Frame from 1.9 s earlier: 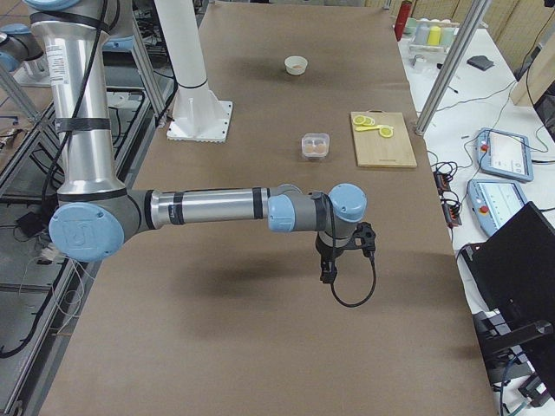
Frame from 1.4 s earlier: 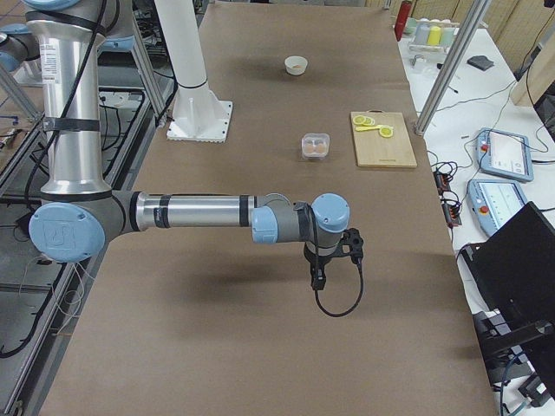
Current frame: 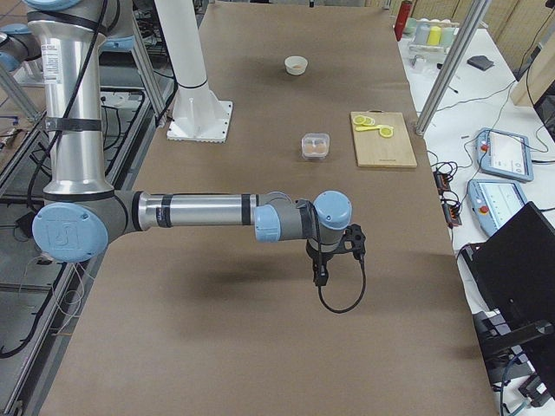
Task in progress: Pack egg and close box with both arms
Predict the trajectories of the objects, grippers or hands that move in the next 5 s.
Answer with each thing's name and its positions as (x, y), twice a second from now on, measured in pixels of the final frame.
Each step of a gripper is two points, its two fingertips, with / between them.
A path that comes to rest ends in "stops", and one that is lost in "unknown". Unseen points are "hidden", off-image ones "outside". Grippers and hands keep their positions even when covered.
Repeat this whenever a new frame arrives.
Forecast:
robot's left gripper: (309, 3)/(309, 8) (301, 26)/(304, 32) (297, 41)/(300, 49) (293, 51)/(295, 58) (294, 57)/(296, 63) (292, 60)/(294, 66) (293, 62)/(294, 67) (294, 63)/(295, 69) stops

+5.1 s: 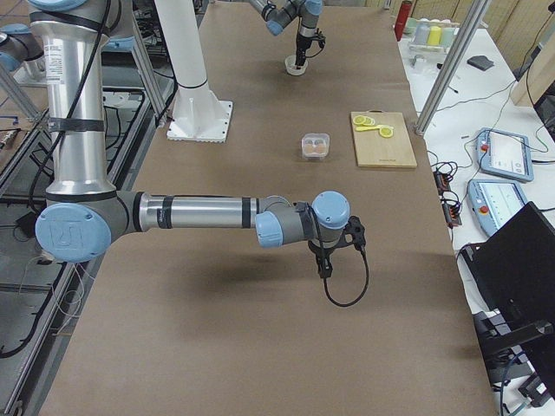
brown egg: (297, 67) (299, 64) (301, 63) (307, 70) (312, 77) (315, 87) (314, 103) (313, 119) (313, 124) (314, 128) (313, 131)
robot's left gripper: (295, 66)/(296, 71) (294, 67)/(295, 71) (299, 60)/(299, 64) (305, 59)/(304, 62) (313, 68)/(310, 70) (312, 88)/(306, 90) (308, 108)/(302, 111) (313, 119)/(307, 123) (313, 123)/(307, 128) (313, 127)/(308, 132) (313, 129)/(308, 135)

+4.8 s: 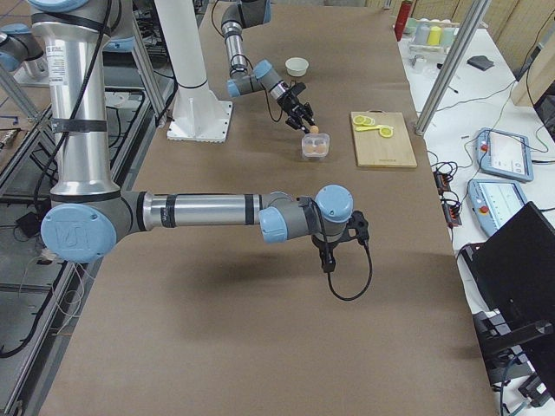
brown egg: (314, 130) (313, 131) (312, 133) (311, 136) (310, 142) stops
robot's left gripper: (313, 128)/(308, 134) (313, 130)/(307, 135) (312, 131)/(306, 136) (311, 132)/(306, 137) (313, 129)/(303, 137) (313, 119)/(302, 128) (313, 104)/(304, 108) (327, 77)/(322, 84) (328, 43)/(326, 52) (323, 19)/(321, 29) (318, 11)/(316, 21)
robot's right gripper: (319, 239)/(325, 266) (320, 238)/(326, 266) (319, 238)/(326, 266) (319, 238)/(325, 266) (320, 238)/(326, 265) (321, 237)/(327, 265) (322, 237)/(328, 264) (325, 235)/(332, 262) (331, 231)/(338, 258) (335, 221)/(341, 247) (323, 200)/(325, 212)

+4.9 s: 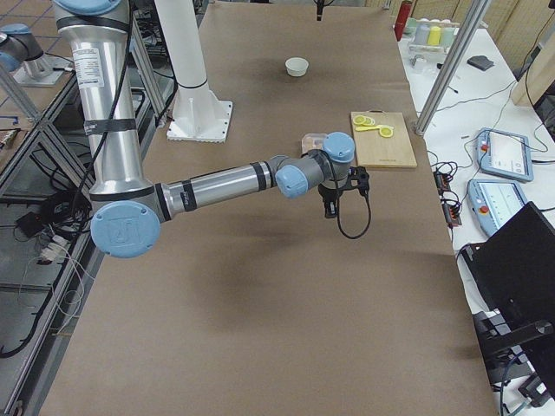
robot's left gripper: (318, 12)/(317, 21) (317, 11)/(316, 20) (317, 11)/(316, 19) (317, 10)/(316, 19) (317, 10)/(316, 19) (318, 9)/(317, 18) (319, 5)/(318, 14) (316, 1)/(314, 10) outside/(312, 4) stops
robot's right gripper: (326, 203)/(329, 218) (314, 180)/(314, 180) (306, 148)/(306, 148) (304, 127)/(304, 127) (313, 125)/(313, 125) (333, 157)/(333, 157) (343, 208)/(343, 208) (347, 255)/(347, 255) (340, 262)/(345, 276) (333, 260)/(343, 289) (329, 263)/(339, 292)

